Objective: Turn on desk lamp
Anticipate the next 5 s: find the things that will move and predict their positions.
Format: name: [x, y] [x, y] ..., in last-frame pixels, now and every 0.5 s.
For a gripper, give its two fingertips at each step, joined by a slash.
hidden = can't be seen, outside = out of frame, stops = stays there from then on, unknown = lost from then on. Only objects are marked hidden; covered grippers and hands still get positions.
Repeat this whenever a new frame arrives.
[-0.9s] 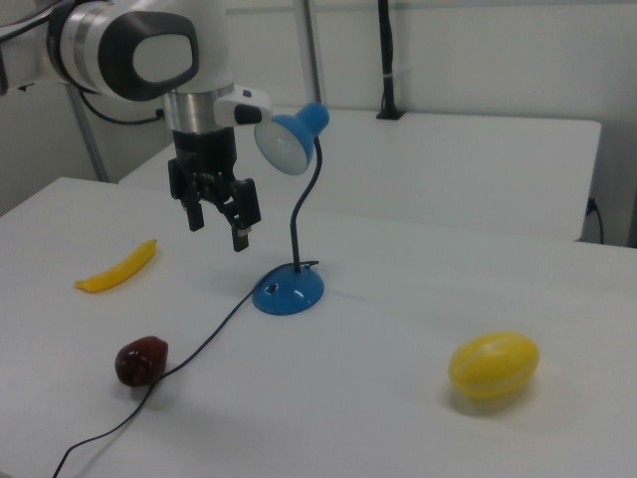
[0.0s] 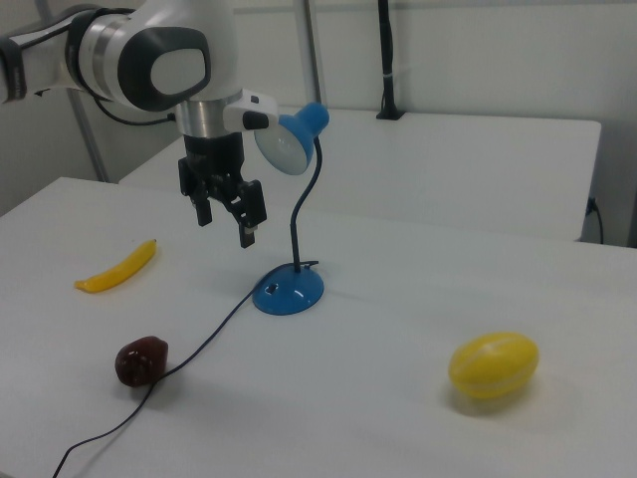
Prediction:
gripper: [248, 245]/[209, 226] [256, 235]/[221, 218] [260, 230]/[259, 230] [273, 243]/[273, 243] [279, 266]/[278, 266] [273, 282]/[273, 281] [273, 289]/[272, 289] [274, 287]/[274, 287] [275, 283]/[275, 283] [278, 283]/[277, 283] [276, 270]/[276, 270]

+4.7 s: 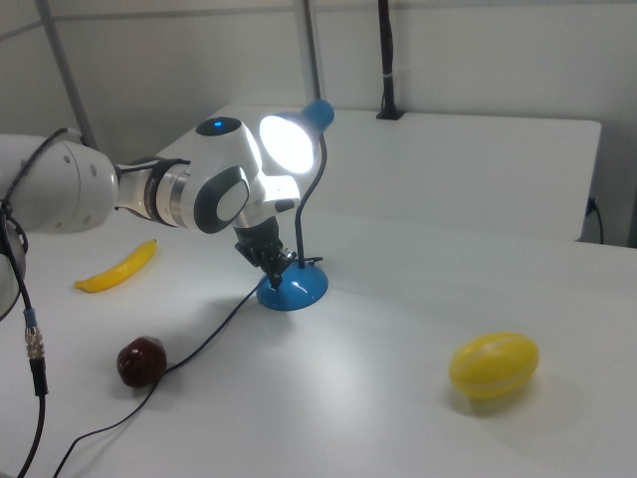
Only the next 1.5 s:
gripper: [278, 283]/[278, 283] [265, 262]/[265, 262] [228, 259]/[220, 256] [232, 262]/[194, 248]

